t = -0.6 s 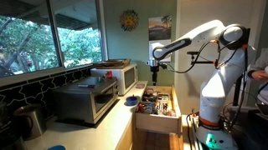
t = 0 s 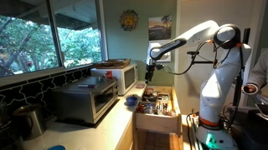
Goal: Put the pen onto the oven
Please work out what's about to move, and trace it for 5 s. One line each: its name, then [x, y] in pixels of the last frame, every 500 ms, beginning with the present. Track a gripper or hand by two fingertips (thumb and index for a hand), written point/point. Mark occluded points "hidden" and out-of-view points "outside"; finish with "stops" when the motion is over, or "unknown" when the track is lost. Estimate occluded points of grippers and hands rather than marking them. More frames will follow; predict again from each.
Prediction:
dark pen: [133, 97] [133, 97] [133, 97] [133, 97] [133, 97] [133, 97] [133, 97] [133, 97] [133, 93] [134, 86] [133, 79]
human hand: [251, 87]/[249, 91] [253, 85]/[253, 90] [256, 84]/[257, 89] [258, 83]/[262, 88] [261, 82]/[265, 87] [264, 85]/[266, 90] [264, 87]/[266, 91] [262, 83]/[266, 87] [262, 76]/[266, 81] [263, 68]/[266, 72] [264, 61]/[266, 66]
gripper: [150, 81]/[147, 84] [145, 80]/[139, 81] [144, 81]/[138, 82] [143, 89]/[135, 90] [142, 89]/[135, 90] [142, 93]/[134, 94] [137, 96]/[133, 96] [135, 97]/[132, 97] [137, 95]/[136, 95] [140, 87]/[139, 87] [135, 80]/[135, 80]

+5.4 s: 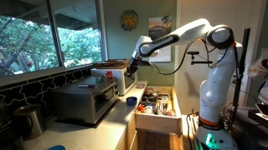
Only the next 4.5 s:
dark pen: [129, 77] [120, 67] [114, 64] [106, 68] [98, 72] [95, 78] [91, 82] [89, 82] stops
human hand: outside [265, 65]/[266, 70] [265, 79]/[266, 83] [262, 75]/[266, 80] [260, 72]/[265, 77] [260, 81]/[264, 87] [260, 79]/[264, 85] [260, 81]/[264, 87] [261, 78]/[265, 84] [262, 75]/[265, 81]
gripper: [130, 77]/[129, 77] [118, 66]/[118, 66] [114, 64]/[113, 64] [105, 70]/[104, 71] [99, 72]/[98, 73] [96, 78]/[95, 79] [94, 82]/[92, 83] [92, 81]/[91, 81] [91, 82]/[90, 82] [92, 77]/[86, 78]

